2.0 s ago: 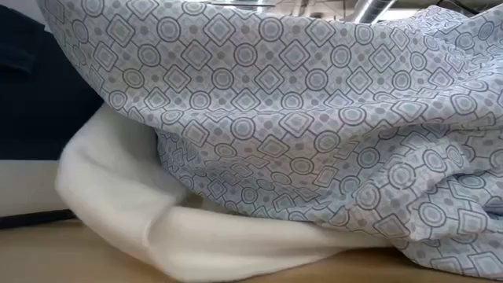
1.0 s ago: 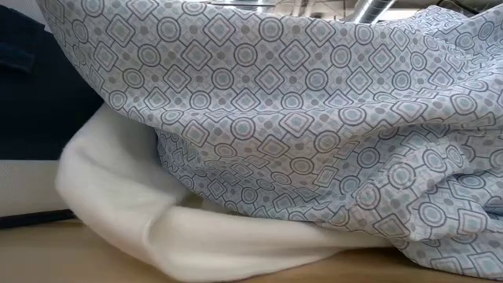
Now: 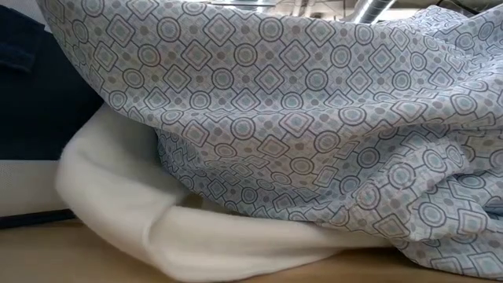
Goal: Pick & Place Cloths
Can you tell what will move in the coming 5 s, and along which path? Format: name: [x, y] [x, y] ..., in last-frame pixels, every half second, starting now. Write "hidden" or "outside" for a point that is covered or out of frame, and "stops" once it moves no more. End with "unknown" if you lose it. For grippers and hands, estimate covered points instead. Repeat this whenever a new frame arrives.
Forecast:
teal and white cloth: hidden hidden hidden hidden hidden hidden hidden [321, 19] [281, 10] [256, 7] [256, 6]

